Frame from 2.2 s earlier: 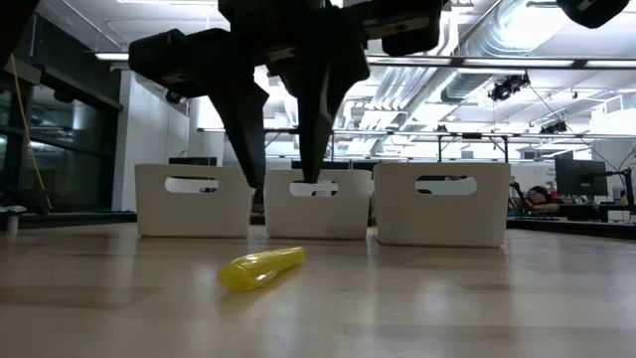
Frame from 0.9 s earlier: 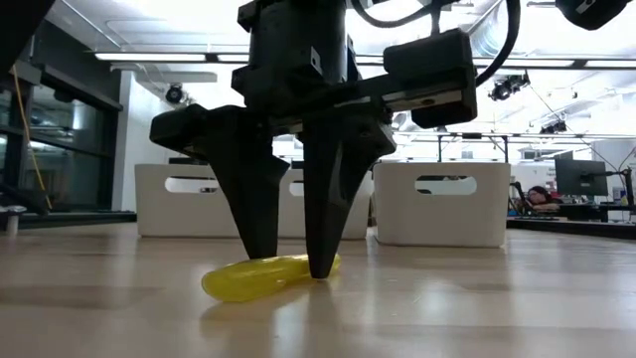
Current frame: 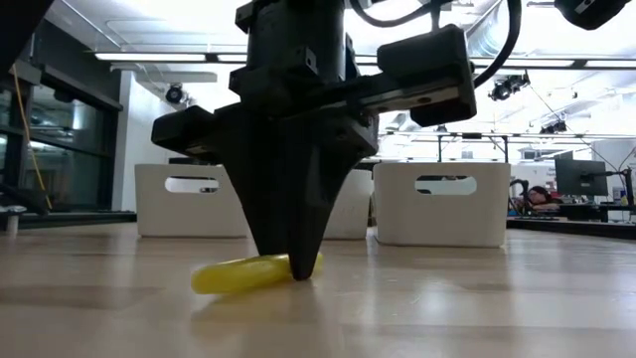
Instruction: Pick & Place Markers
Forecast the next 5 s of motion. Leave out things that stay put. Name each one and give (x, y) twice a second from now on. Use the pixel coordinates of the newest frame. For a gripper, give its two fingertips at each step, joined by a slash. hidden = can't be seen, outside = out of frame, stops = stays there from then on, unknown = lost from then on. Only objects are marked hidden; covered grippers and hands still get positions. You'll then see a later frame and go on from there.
yellow marker: (256, 273) (266, 275) (266, 275) (265, 270) (263, 239) (251, 201) (239, 163) hidden hidden hidden hidden
robot's left gripper: (268, 289)/(286, 291) (282, 290)/(291, 290) (284, 289)/(292, 290) (292, 269)/(299, 269) (287, 207)/(294, 207) (253, 111)/(257, 111) (247, 118)/(250, 118) (218, 151)/(221, 152) (207, 190)/(211, 191) (207, 208)/(210, 209) (206, 212)/(221, 213)
robot's right gripper: outside outside outside outside outside outside outside outside/(620, 4) outside/(623, 7) outside/(619, 9) outside/(615, 14)

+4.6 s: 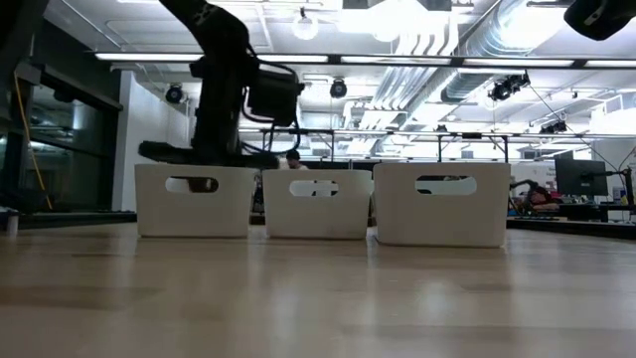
robot's left gripper: (210, 212)/(214, 212) (204, 208)/(223, 209) (224, 145)/(243, 141) (263, 110)/(277, 101) (225, 112)/(230, 95) (192, 85)/(190, 67) (174, 84)/(171, 67) (173, 99)/(171, 83) stops
robot's right gripper: outside/(617, 11) outside/(616, 14) outside/(625, 9) outside/(599, 10) outside/(571, 13) outside outside outside outside (545, 2)/(528, 15) (499, 86)/(493, 92)

